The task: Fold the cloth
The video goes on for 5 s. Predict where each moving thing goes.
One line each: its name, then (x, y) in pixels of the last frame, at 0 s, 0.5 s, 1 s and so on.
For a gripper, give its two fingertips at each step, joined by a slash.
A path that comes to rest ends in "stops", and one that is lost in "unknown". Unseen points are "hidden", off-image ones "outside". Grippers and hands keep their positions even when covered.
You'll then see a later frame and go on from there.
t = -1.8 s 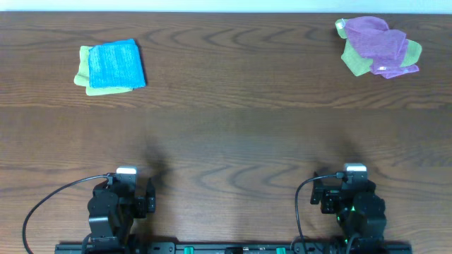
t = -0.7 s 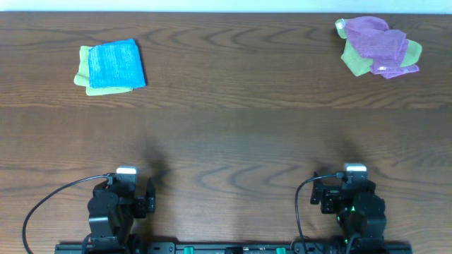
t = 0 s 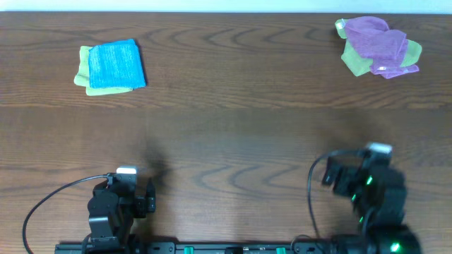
purple cloth: (376, 41) (376, 41) (376, 41) (376, 41) (376, 41) (376, 41) (376, 41) (376, 41) (363, 55) (306, 96) (269, 111)
robot's right gripper: (332, 153)/(370, 161) (371, 68)/(412, 83) (392, 27)/(431, 41) (385, 5)/(420, 17) (379, 15)/(408, 26) (380, 35)/(406, 48) (376, 46)/(390, 54) (382, 50)/(382, 50) (359, 50)/(359, 50) (296, 94)/(296, 94) (269, 88)/(269, 88)

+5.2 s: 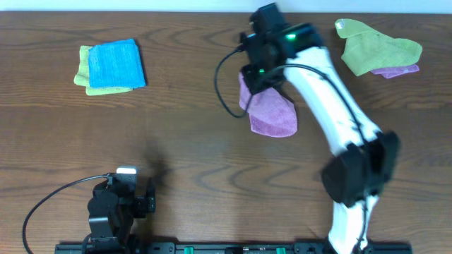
purple cloth: (268, 107) (246, 101) (243, 99) (242, 99) (243, 99) (258, 91) (265, 86) (267, 84) (267, 84) (267, 84) (264, 87)
robot's right gripper: (251, 85)/(251, 85) (212, 79)/(218, 75) (212, 73)/(234, 61) (260, 74)/(281, 70) (260, 104)/(267, 103) (279, 91)/(279, 91) (279, 75)/(299, 73) (261, 92)/(278, 87) (259, 113)/(273, 109) (257, 111)/(270, 107) (260, 113)/(269, 110)

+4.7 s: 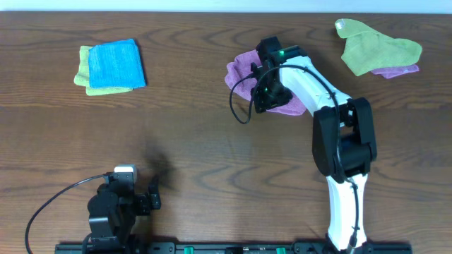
purple cloth: (266, 84) (262, 89) (256, 94) (237, 108) (225, 116) stops
robot's right gripper: (257, 111)/(270, 107) (265, 112)/(265, 112) (243, 116)/(243, 116) (195, 140)/(195, 140) (184, 138)/(207, 120) (255, 110)/(280, 109) (255, 131)/(274, 132) (254, 130)/(271, 131) (262, 132)/(262, 132) (270, 125)/(280, 126) (264, 116)/(277, 115)

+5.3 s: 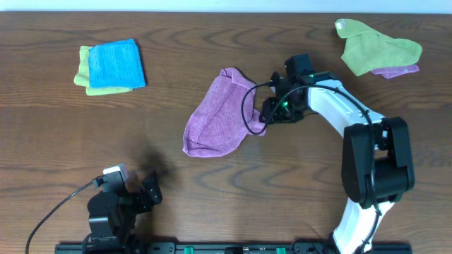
purple cloth: (223, 116) (221, 116) (219, 116) (229, 118) (247, 121) (256, 124) (258, 125) (258, 125) (258, 125) (257, 119) (231, 99)
robot's left gripper: (124, 181)/(154, 173) (124, 181)/(154, 173) (124, 181)/(154, 173) (125, 182)/(153, 172) (138, 187)/(151, 167) (147, 188)/(154, 166) (157, 184)/(167, 162) (162, 154)/(180, 135) (168, 148)/(188, 131) stops
robot's right gripper: (260, 120)/(272, 119) (254, 122)/(266, 121) (249, 122)/(258, 122) (257, 131)/(257, 131) (294, 135)/(294, 135) (293, 131)/(311, 132) (250, 105)/(265, 103) (243, 90)/(257, 87) (245, 93)/(255, 91) (239, 83)/(239, 83) (195, 74)/(211, 66)

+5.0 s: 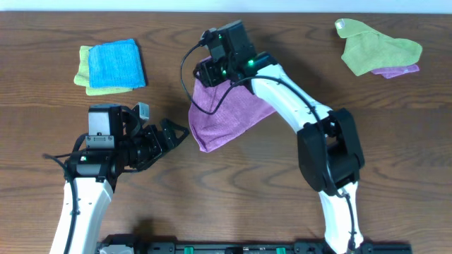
purple cloth: (230, 98) (230, 98) (230, 98) (230, 98) (229, 98) (228, 98) (227, 98) (233, 101) (242, 104) (247, 99) (246, 56)
robot's left gripper: (167, 148)/(187, 131) (167, 154)/(186, 132) (184, 164)/(201, 139) (192, 157)/(202, 132) (202, 153)/(210, 128) (202, 150)/(207, 133) (204, 143)/(204, 143) (202, 136)/(202, 136) (197, 141)/(197, 141) (204, 103)/(204, 103) (204, 37)/(204, 36)
robot's right gripper: (194, 75)/(210, 66) (234, 75)/(257, 74) (269, 86)/(291, 90) (265, 105)/(285, 109) (264, 101)/(282, 106) (260, 102)/(276, 107) (262, 102)/(270, 105) (268, 109)/(268, 109) (290, 123)/(290, 123) (282, 93)/(282, 93) (278, 32)/(278, 32)

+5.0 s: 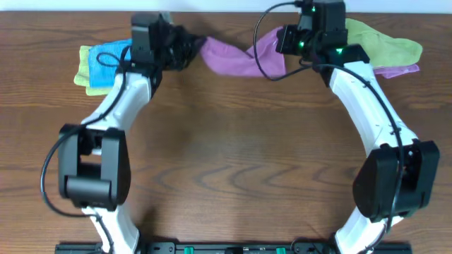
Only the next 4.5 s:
purple cloth: (246, 56) (237, 36) (245, 71) (251, 90) (254, 114) (258, 117) (258, 119) (258, 119) (257, 119) (253, 123)
robot's left gripper: (204, 37)/(204, 36) (195, 31)/(195, 30) (197, 86)/(198, 86) (208, 136)/(208, 136) (208, 150)/(209, 149) (189, 142)/(218, 131) (188, 136)/(217, 126) (189, 133)/(216, 119) (180, 128)/(206, 112) (178, 127)/(204, 111)
robot's right gripper: (278, 32)/(278, 32) (288, 34)/(288, 34) (294, 74)/(294, 74) (299, 106)/(299, 106) (296, 145)/(296, 145) (290, 117)/(310, 117) (264, 78)/(280, 75) (245, 79)/(258, 74) (234, 91)/(246, 86) (231, 89)/(231, 89)

